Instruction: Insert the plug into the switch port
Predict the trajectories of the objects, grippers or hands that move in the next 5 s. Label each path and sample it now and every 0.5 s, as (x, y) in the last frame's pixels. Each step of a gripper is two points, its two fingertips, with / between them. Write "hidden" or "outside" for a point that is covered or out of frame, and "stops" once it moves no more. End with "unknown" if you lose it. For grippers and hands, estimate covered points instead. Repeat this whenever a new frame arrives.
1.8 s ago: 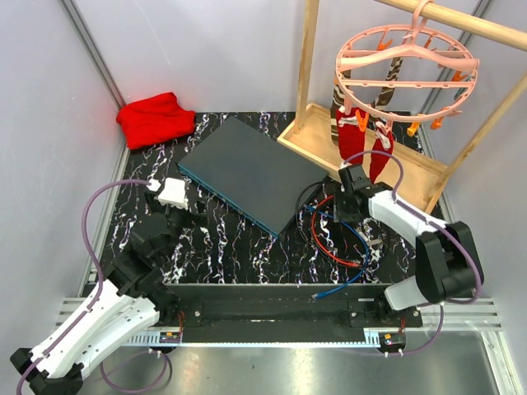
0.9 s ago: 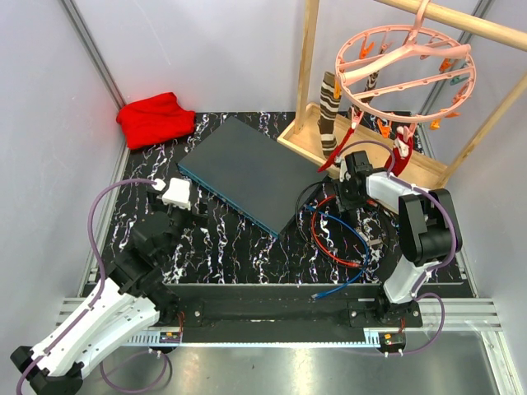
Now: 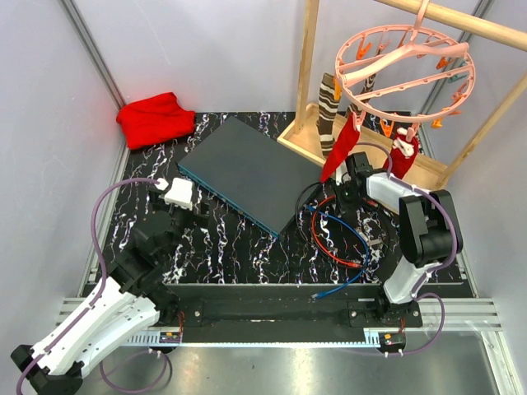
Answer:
small silver plug: hidden hidden hidden (275, 228) (274, 229) (274, 231) (267, 228) (260, 217) (258, 203) stops
robot's left gripper: (176, 191)/(207, 199) (191, 192)/(219, 205) (238, 207)/(250, 235) (262, 218)/(265, 244) (269, 224)/(270, 236) (273, 230)/(273, 233) (269, 228)/(269, 231) (253, 216)/(255, 218) (254, 206)/(256, 207) (255, 202)/(257, 204) (252, 201)/(260, 209)
robot's right gripper: (339, 213)/(339, 213) (330, 221)/(330, 221) (292, 229)/(292, 229) (282, 232)/(282, 232) (282, 231)/(282, 231) (282, 233)/(282, 233) (275, 235)/(281, 217) (266, 208)/(281, 204) (263, 191)/(273, 197) (261, 189)/(266, 195) (263, 192)/(263, 192)

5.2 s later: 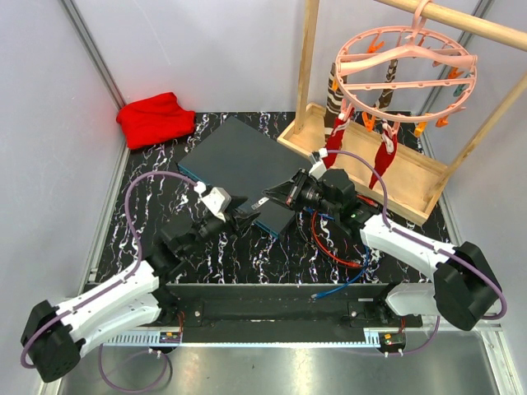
small silver plug: (260, 202) (263, 205) (265, 207) (265, 207) (264, 209) (253, 219) (240, 217) hidden hidden hidden hidden
robot's left gripper: (248, 199)/(259, 211) (248, 195)/(261, 210) (253, 202)/(263, 215) (256, 208)/(263, 217) (262, 212)/(262, 212) (247, 230)/(247, 230) (235, 225)/(235, 225) (228, 222)/(228, 223) (230, 220)/(230, 220) stops
robot's right gripper: (264, 193)/(264, 193) (266, 196)/(266, 196) (267, 199)/(267, 199) (267, 199)/(267, 199) (268, 198)/(268, 198) (271, 186)/(288, 189) (278, 174)/(300, 169) stops

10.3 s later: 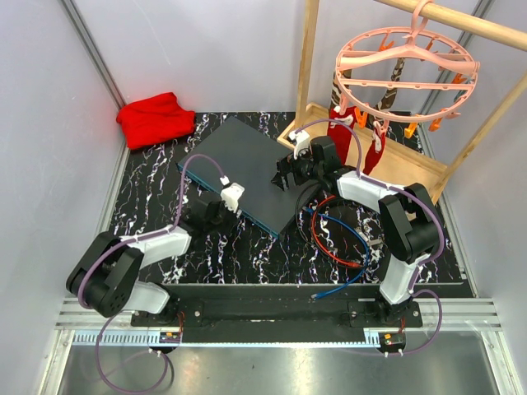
robot's left gripper: (237, 220)/(238, 220) (237, 219)/(238, 219) (238, 219)/(238, 219) (238, 218)/(238, 219) (241, 202)/(252, 209) (218, 210)/(237, 212) (209, 230)/(227, 225) (211, 225)/(229, 220) (215, 219)/(234, 213) (212, 209)/(230, 202) (206, 231)/(225, 226)
robot's right gripper: (273, 181)/(290, 169) (272, 182)/(289, 171) (273, 183)/(289, 171) (272, 183)/(289, 171) (272, 182)/(289, 170) (272, 182)/(289, 170) (272, 182)/(289, 171) (273, 182)/(289, 170) (273, 182)/(289, 170) (274, 182)/(291, 171) (280, 162)/(299, 153)

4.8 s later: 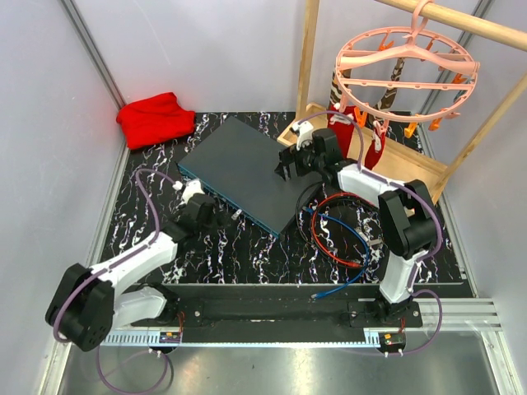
robot's left gripper: (206, 224)/(225, 218) (210, 229)/(228, 223) (214, 225)/(232, 220) (220, 215)/(237, 210) (221, 212)/(239, 207) (216, 219)/(233, 213) (219, 221)/(236, 216) (220, 218)/(238, 213) (221, 216)/(238, 213) (220, 216)/(238, 212) (196, 207)/(217, 201)
robot's right gripper: (277, 171)/(295, 161) (281, 166)/(300, 158) (285, 165)/(304, 157) (286, 163)/(306, 157) (286, 164)/(306, 158) (286, 164)/(306, 158) (286, 164)/(306, 158) (286, 165)/(305, 158) (287, 167)/(305, 159) (287, 167)/(306, 159) (276, 185)/(295, 178)

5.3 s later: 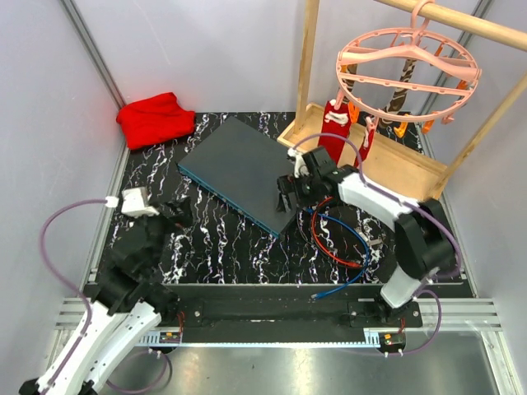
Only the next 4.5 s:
robot's left gripper: (160, 201)/(189, 196) (144, 201)/(176, 197) (149, 201)/(181, 200) (150, 202)/(182, 201) (152, 201)/(184, 201) (200, 202)/(227, 214) (263, 206)/(282, 228) (285, 207)/(301, 225) (294, 210)/(304, 221) (298, 215)/(299, 215)
robot's right gripper: (279, 210)/(300, 204) (340, 221)/(363, 230) (372, 231)/(383, 244) (376, 235)/(383, 245) (379, 240)/(380, 241) (368, 223)/(369, 225) (321, 211)/(322, 213) (307, 209)/(308, 210) stops

